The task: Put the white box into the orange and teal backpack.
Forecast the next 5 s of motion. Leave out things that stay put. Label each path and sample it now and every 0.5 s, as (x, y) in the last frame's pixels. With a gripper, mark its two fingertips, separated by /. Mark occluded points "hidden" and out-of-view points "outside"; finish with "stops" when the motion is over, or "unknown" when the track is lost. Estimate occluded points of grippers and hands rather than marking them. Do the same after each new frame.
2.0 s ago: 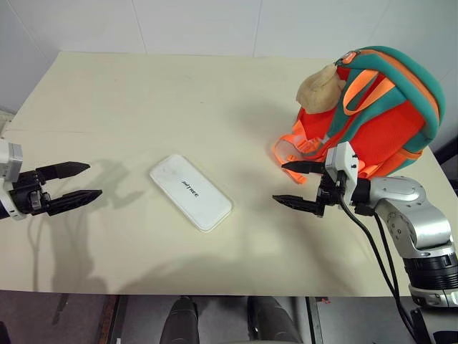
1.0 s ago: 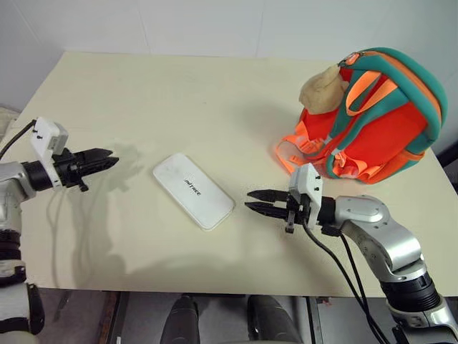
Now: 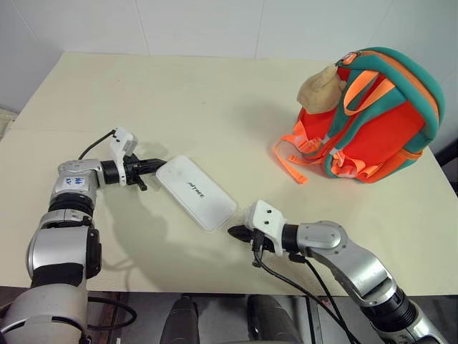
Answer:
white box: (196, 193) (195, 200) (209, 202) (219, 208) stops
left gripper: (165, 162)/(167, 164) (157, 174)/(157, 178) (165, 191)/(164, 195) (173, 207)/(172, 210) (171, 208)/(170, 211) (160, 203)/(160, 205) (150, 199)/(150, 200) (154, 203)/(153, 199) (166, 209)/(164, 203) (172, 213)/(172, 207) (172, 213)/(174, 207)
right gripper: (228, 229)/(228, 231) (230, 224)/(230, 226) (254, 210)/(254, 212) (266, 208)/(267, 210) (268, 211)/(269, 214) (275, 200)/(274, 208) (282, 185)/(274, 208) (282, 180)/(274, 210) (280, 183)/(273, 213) (279, 182)/(272, 213) (276, 181)/(269, 212)

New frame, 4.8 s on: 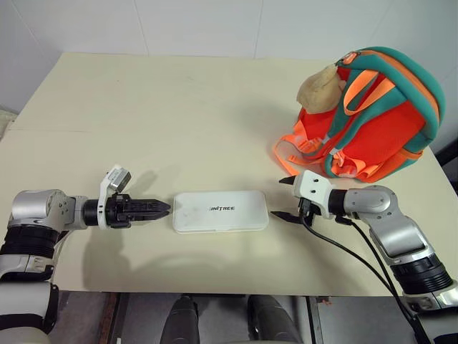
white box: (220, 211) (220, 211) (220, 210) (219, 208) (222, 205) (220, 188) (215, 172) (213, 165) (210, 164) (191, 158) (163, 138)
orange and teal backpack: (372, 117) (372, 117) (372, 117) (372, 117) (372, 117) (372, 117) (372, 117) (372, 117) (370, 114) (364, 110) (320, 129)
beige plush keychain: (320, 90) (320, 90) (320, 90) (320, 90) (320, 90) (320, 90) (320, 90) (320, 90) (317, 87) (308, 85) (255, 115)
left gripper: (170, 213)/(171, 206) (175, 214)/(177, 209) (182, 212)/(186, 206) (183, 209)/(187, 202) (187, 205)/(191, 201) (185, 191)/(190, 188) (181, 183)/(184, 178) (181, 179)/(184, 173) (179, 180)/(182, 174) (163, 175)/(165, 169) (137, 156)/(138, 149)
right gripper: (278, 181)/(270, 211) (273, 181)/(267, 212) (272, 182)/(266, 213) (271, 184)/(266, 215) (273, 183)/(268, 214) (281, 168)/(269, 198) (342, 145)/(314, 167) (350, 124)/(316, 136) (343, 110)/(315, 116) (328, 100)/(310, 100) (281, 118)/(266, 118)

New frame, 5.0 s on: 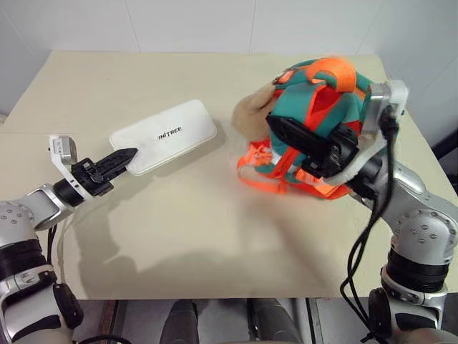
white box: (163, 138) (154, 129) (125, 115) (117, 116) (132, 133) (142, 140) (139, 127) (121, 118) (115, 140) (127, 145) (153, 144)
orange and teal backpack: (320, 129) (278, 168) (276, 166) (274, 162) (274, 160) stops
beige plush keychain: (255, 115) (228, 186) (235, 190) (238, 189) (241, 190) (239, 190) (235, 186) (233, 183) (232, 183) stops
left gripper: (137, 156)/(138, 149) (127, 147)/(127, 141) (88, 138)/(89, 134) (71, 134)/(73, 138) (79, 143)/(85, 156) (88, 145)/(97, 165) (86, 135)/(95, 156) (67, 129)/(76, 146) (63, 141)/(70, 160) (75, 141)/(81, 162) (104, 135)/(107, 157)
right gripper: (281, 118)/(266, 118) (268, 199)/(258, 210) (272, 192)/(264, 201) (273, 184)/(266, 192) (272, 181)/(265, 189) (271, 181)/(263, 188) (269, 180)/(262, 188) (268, 180)/(261, 188) (267, 180)/(260, 188) stops

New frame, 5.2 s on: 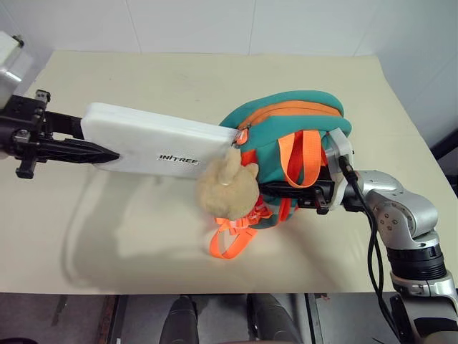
white box: (165, 145) (195, 150) hidden hidden hidden hidden hidden hidden hidden hidden hidden
orange and teal backpack: (274, 157) (276, 156) (275, 155) (276, 157) (272, 157) (272, 156) (270, 157) (268, 157) (262, 162) (255, 162) (253, 160)
beige plush keychain: (228, 186) (202, 173) (198, 163) (209, 173) (228, 178) (220, 175) (219, 175) (212, 168) (165, 159) (147, 185) (165, 198)
left gripper: (117, 133)/(119, 156) (176, 142)/(176, 161) (238, 153)/(236, 169) (243, 144)/(234, 175) (208, 125)/(218, 161) (184, 144)/(185, 186) (218, 152)/(228, 191) (216, 156)/(224, 183) (171, 150)/(176, 174) (151, 176)/(154, 197) (166, 192)/(168, 208)
right gripper: (263, 180)/(256, 188) (259, 179)/(252, 186) (255, 178)/(248, 185) (254, 178)/(247, 185) (253, 178)/(245, 185) (252, 178)/(245, 185) (250, 179)/(243, 186) stops

